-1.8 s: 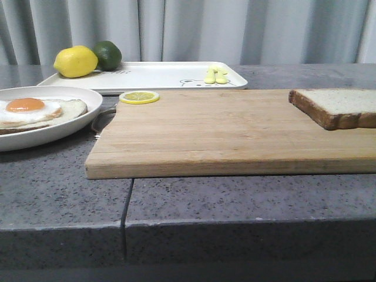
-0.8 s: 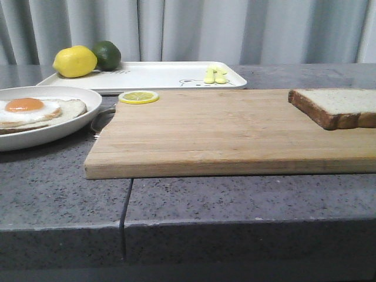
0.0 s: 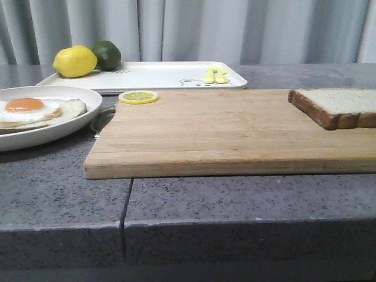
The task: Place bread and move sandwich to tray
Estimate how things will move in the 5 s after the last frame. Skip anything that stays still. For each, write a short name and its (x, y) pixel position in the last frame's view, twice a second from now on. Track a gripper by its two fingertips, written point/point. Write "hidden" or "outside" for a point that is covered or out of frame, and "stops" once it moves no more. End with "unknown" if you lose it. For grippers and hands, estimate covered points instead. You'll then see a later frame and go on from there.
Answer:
white bread slice: (345, 107) (345, 107) (342, 107) (340, 107) (337, 94) hidden (135, 7) (42, 36) (21, 73) (25, 82) (32, 87)
right gripper: outside outside outside outside outside outside outside (76, 5)/(94, 20) (37, 54)/(56, 66) (46, 58)/(62, 72) (39, 59)/(79, 88)

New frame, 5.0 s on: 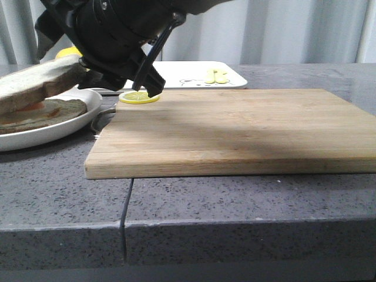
white bread slice: (32, 87) (34, 94) (34, 102) stops
right gripper: (39, 59)/(79, 88) (40, 46)/(93, 79) (59, 2)/(113, 33) outside outside outside outside outside outside outside outside

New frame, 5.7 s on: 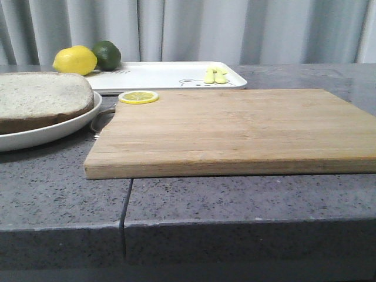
white bread slice: (34, 102) (34, 102) (34, 102) (34, 102) (34, 102) (40, 89) (64, 27) (91, 2) (131, 11) (139, 30) (147, 47)
round white plate: (26, 118) (26, 118) (26, 118) (26, 118) (26, 118) (31, 108) (56, 49) (83, 16) (124, 28) (132, 45) (139, 60)
left gripper: outside outside outside outside outside outside outside (24, 12)/(18, 28) (77, 25)/(72, 39) (90, 44)/(85, 56) (100, 62)/(96, 71)

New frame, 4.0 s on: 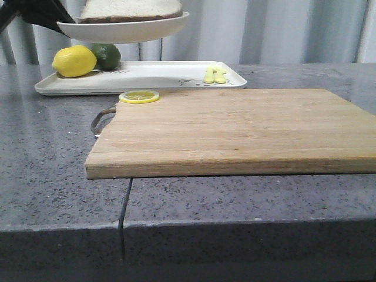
white bread slice: (130, 10) (139, 29) (146, 46) (150, 57) (148, 61) (151, 62) (151, 62) (152, 62) stops
round white plate: (123, 27) (131, 44) (139, 60) (142, 69) (140, 72) (142, 73) (143, 73) (143, 73) stops
left gripper: (77, 25)/(71, 38) (89, 44)/(84, 55) (100, 61)/(96, 71) (104, 71)/(98, 79) (103, 74)/(97, 81) (104, 71)/(97, 80) (104, 65)/(95, 76) (100, 51)/(87, 65) outside outside outside

